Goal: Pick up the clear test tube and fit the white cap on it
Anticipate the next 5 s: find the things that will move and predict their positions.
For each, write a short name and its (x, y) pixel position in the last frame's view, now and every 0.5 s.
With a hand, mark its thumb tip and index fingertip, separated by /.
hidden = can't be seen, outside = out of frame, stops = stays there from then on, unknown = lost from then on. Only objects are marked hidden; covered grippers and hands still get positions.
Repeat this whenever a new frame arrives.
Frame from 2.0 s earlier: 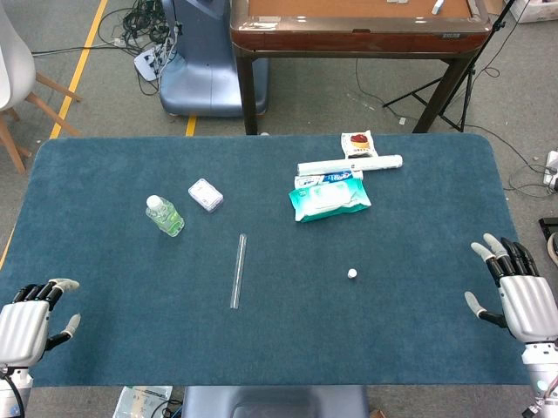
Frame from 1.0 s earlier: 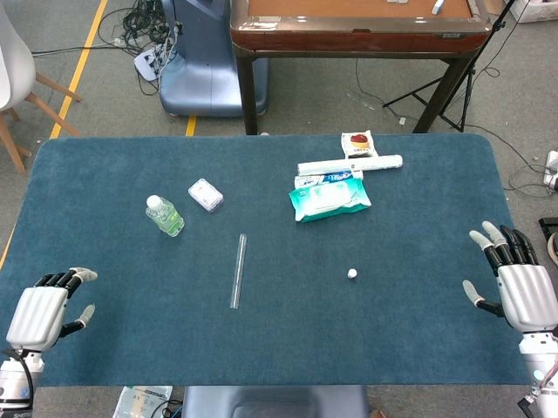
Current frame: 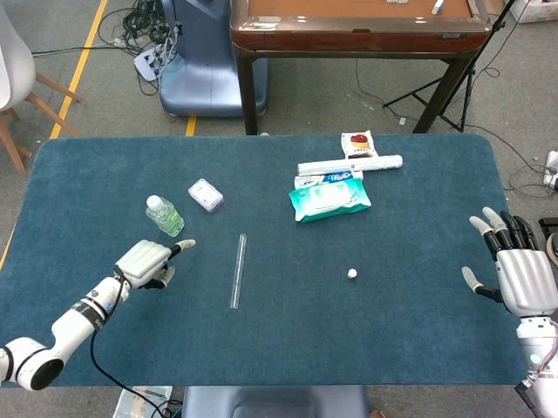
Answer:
clear test tube: (238, 271) (238, 271) (238, 271) (235, 270) (228, 269) (216, 269) (209, 271) stops
left robot hand: (173, 268)/(194, 242) (207, 266)/(227, 242) (225, 267)/(245, 245) (224, 268)/(242, 247) (207, 268)/(223, 247) (186, 273)/(201, 252) (173, 283)/(188, 261) (174, 283)/(189, 259) (195, 284)/(204, 263) (209, 285)/(215, 266) (211, 283)/(217, 266)
right robot hand: (464, 268)/(472, 219) (468, 271)/(476, 221) (475, 274)/(484, 224) (480, 276)/(489, 226) (480, 277)/(489, 226) (476, 276)/(485, 226) (473, 276)/(483, 226) (473, 277)/(482, 226) (474, 278)/(484, 227) (477, 280)/(487, 229) (480, 281)/(491, 231)

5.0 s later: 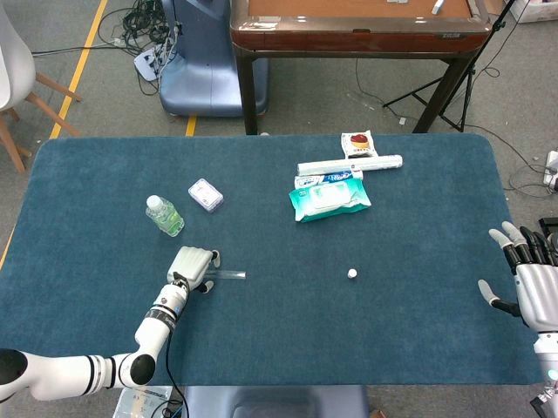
clear test tube: (208, 273) (208, 273) (208, 273) (205, 272) (195, 271) (187, 278) (184, 282) stops
left robot hand: (211, 283)/(217, 266) (212, 281)/(216, 267) (211, 279)/(214, 268) (208, 278)/(211, 267) (201, 277)/(205, 266) (193, 284)/(197, 272) (191, 289)/(195, 277) stops
right robot hand: (480, 281)/(491, 231) (482, 281)/(493, 231) (483, 281)/(494, 230) (480, 281)/(492, 230) (459, 282)/(460, 236) (408, 276)/(407, 252) (373, 277)/(372, 262) (357, 279)/(356, 266) (351, 278)/(350, 266) stops

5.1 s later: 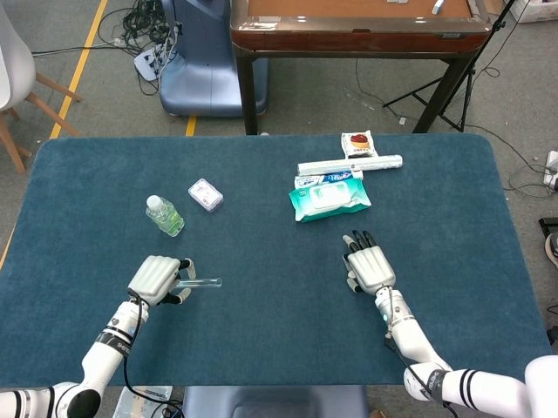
clear test tube: (181, 283) (180, 280) (194, 277) (221, 278) (232, 273) (236, 274) (236, 274) (237, 275) stops
small white cap: (352, 274) (351, 271) (316, 259) (286, 259) (279, 266) (279, 266) (280, 266) (279, 267) (277, 269) (278, 271) (282, 275)
left robot hand: (189, 290)/(193, 278) (187, 286)/(191, 274) (203, 281)/(207, 268) (230, 282)/(235, 269) (240, 278)/(244, 266) (243, 280)/(248, 267) (243, 280)/(247, 267) (245, 280)/(248, 268) stops
right robot hand: (350, 280)/(350, 269) (349, 276)/(350, 266) (315, 265)/(316, 254) (284, 266)/(286, 254) (278, 272)/(278, 260) (278, 272)/(278, 260) (278, 273)/(279, 260) (276, 273)/(277, 262) (275, 274)/(276, 263) (273, 275)/(275, 264) (272, 276)/(272, 265)

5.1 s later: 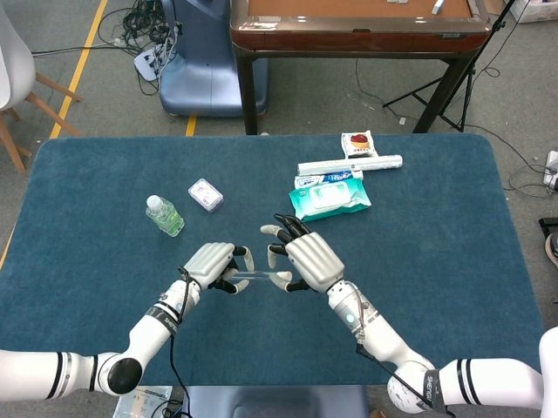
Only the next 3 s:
clear test tube: (242, 275) (237, 274) (221, 273) (214, 273) stops
small white cap: (283, 276) (281, 280) (259, 277) (250, 274) stops
left robot hand: (248, 281)/(251, 270) (242, 281)/(245, 270) (221, 279)/(224, 266) (215, 278)/(218, 267) (215, 277)/(221, 253) (178, 269)/(183, 239) (118, 282)/(120, 251)
right robot hand: (272, 276)/(272, 266) (276, 272)/(272, 260) (320, 253)/(316, 239) (353, 252)/(350, 239) (362, 251)/(359, 238) (400, 255)/(396, 227) (439, 271)/(437, 233)

